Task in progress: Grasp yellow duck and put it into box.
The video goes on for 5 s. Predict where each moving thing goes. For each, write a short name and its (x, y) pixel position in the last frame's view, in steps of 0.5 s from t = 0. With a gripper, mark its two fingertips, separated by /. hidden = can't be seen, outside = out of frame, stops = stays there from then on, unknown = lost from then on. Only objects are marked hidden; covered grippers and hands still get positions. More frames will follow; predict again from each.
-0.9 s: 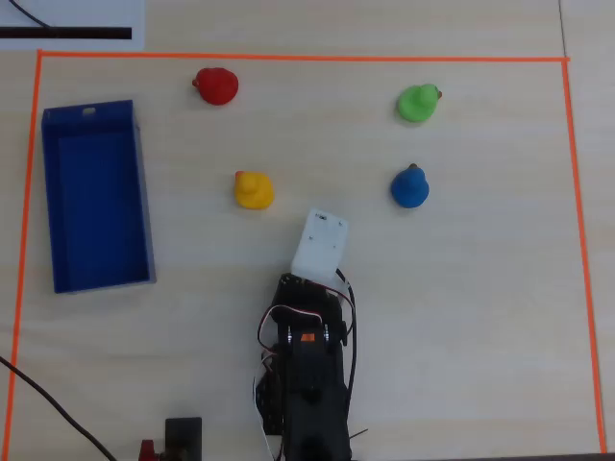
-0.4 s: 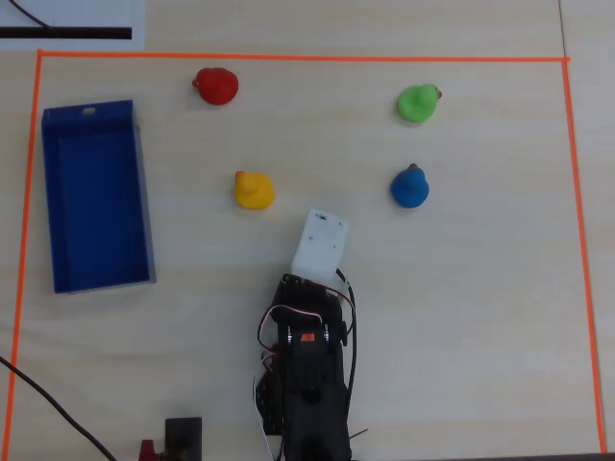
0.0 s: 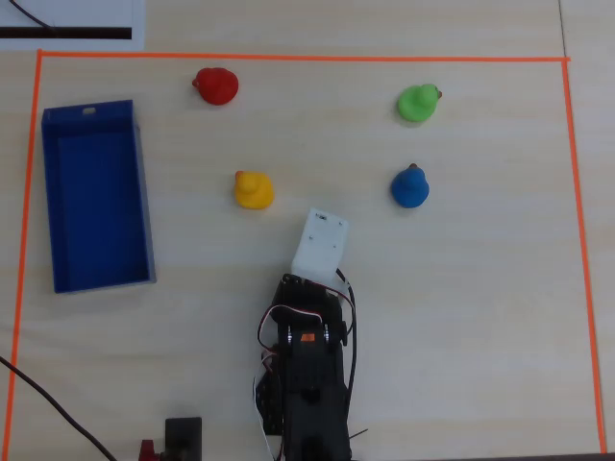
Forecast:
yellow rubber duck: (254, 190) (254, 190) (254, 190) (254, 190) (256, 188) (236, 182) (117, 206) hidden (106, 225) (111, 223) (115, 221)
gripper: (303, 285)/(302, 285) (279, 238)/(215, 219) (286, 191)/(226, 173) (279, 209)/(222, 193) (271, 200)/(245, 193) (241, 186)/(235, 183) (112, 214)/(105, 212) (103, 216)/(45, 209) (234, 133)/(218, 128) (297, 261)/(297, 261) (307, 285)/(304, 284)

